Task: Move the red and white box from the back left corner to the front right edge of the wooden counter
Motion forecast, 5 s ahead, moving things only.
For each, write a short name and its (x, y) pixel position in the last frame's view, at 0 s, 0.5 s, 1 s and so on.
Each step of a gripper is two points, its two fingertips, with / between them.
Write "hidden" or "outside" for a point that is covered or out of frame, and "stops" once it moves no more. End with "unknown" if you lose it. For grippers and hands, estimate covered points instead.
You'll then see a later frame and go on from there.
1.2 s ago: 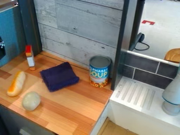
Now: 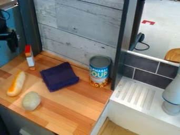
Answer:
red and white box: (30, 57) (31, 57) (31, 57) (32, 56) (36, 51) (41, 45) (50, 52) (66, 74) (70, 90) (75, 102) (80, 115)
black robot gripper: (0, 56)/(13, 52) (9, 54)/(23, 52) (18, 53)/(33, 52) (26, 51)/(41, 51) (31, 46)/(43, 46) (35, 40)/(45, 42) (45, 46)/(54, 48) (58, 69)/(68, 72) (64, 85)/(73, 89) (69, 98)/(78, 102) (75, 110)/(83, 115)

